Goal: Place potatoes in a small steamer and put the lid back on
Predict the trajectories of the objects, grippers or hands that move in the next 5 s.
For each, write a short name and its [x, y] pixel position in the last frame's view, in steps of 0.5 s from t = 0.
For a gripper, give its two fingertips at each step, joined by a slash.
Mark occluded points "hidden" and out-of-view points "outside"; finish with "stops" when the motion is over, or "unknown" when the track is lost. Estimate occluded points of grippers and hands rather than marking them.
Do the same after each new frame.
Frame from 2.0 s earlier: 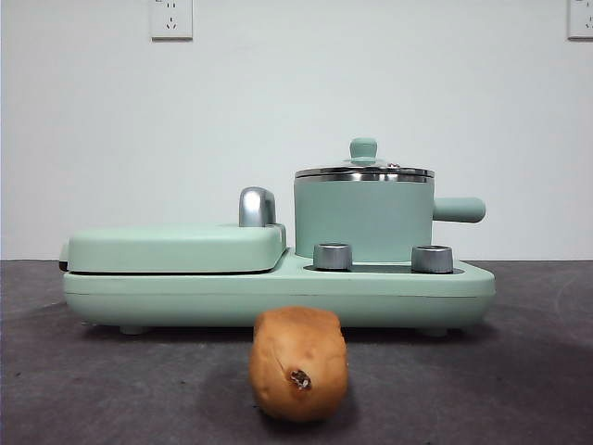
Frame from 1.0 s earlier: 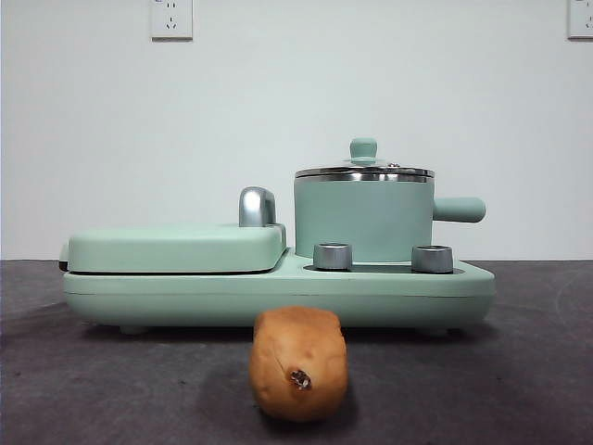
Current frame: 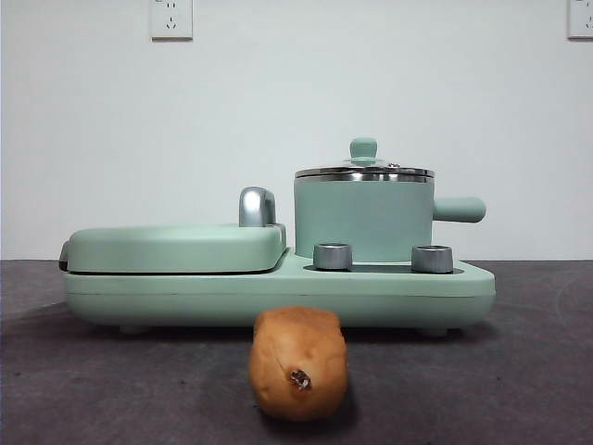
glass lid with green knob: [364, 164] [364, 164] [364, 164] [364, 164] [364, 164] [364, 164] [364, 164] [364, 164] [364, 164] [365, 161] [361, 109]
left gripper: outside [93, 6]/[144, 0] [154, 15]/[210, 0] [252, 51]/[313, 0] [323, 101]/[383, 63] [337, 127]/[395, 107] [338, 159]/[397, 146] [349, 158]/[390, 153] [353, 157]/[380, 154] [352, 154]/[380, 151] [347, 90]/[377, 87]

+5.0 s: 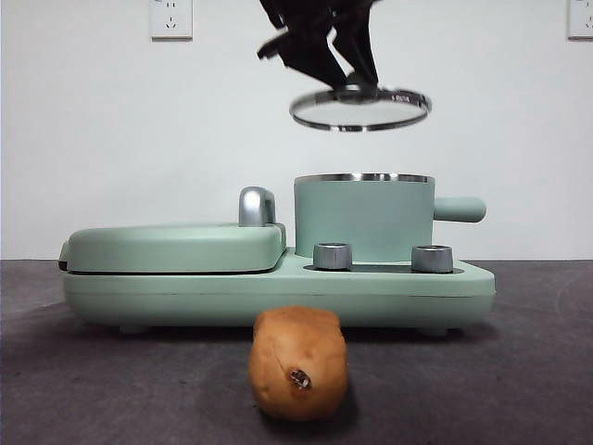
glass lid with green knob: [360, 107] [325, 67] [250, 26] [209, 18] [195, 22] [192, 23] [195, 22] [196, 22] [216, 19] [276, 57] [336, 98]
orange-brown potato: [298, 363] [298, 363] [298, 363] [299, 363] [303, 329] [314, 126] [363, 126] hidden hidden hidden hidden
left gripper: [347, 87]/[377, 84] [313, 45]/[343, 41] outside outside outside outside outside outside outside [296, 57]/[328, 53] [321, 79]/[352, 72]
right gripper: outside outside [415, 32]/[502, 124] [262, 210]/[379, 258] [247, 345]/[348, 344] [281, 131]/[345, 134] [339, 129]/[385, 131] [334, 196]/[389, 201] outside outside outside

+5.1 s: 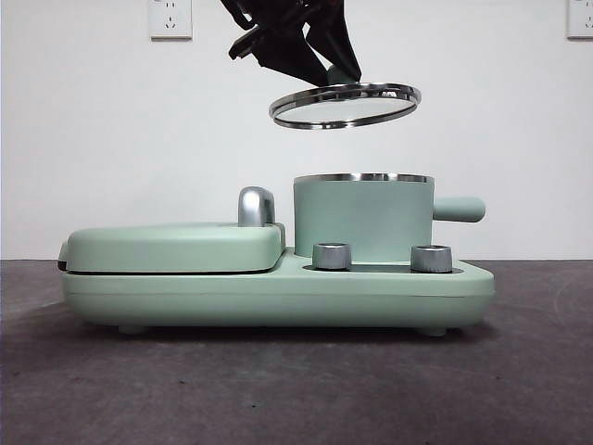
glass lid with green knob: [345, 103] [370, 140] [366, 159] [364, 161] stops
left gripper: [329, 86]/[360, 79] [354, 128]/[384, 120] [354, 151]/[382, 146] [353, 152]/[380, 148] [353, 157]/[381, 154] [351, 156]/[384, 152] [313, 78]/[379, 52] outside outside outside outside

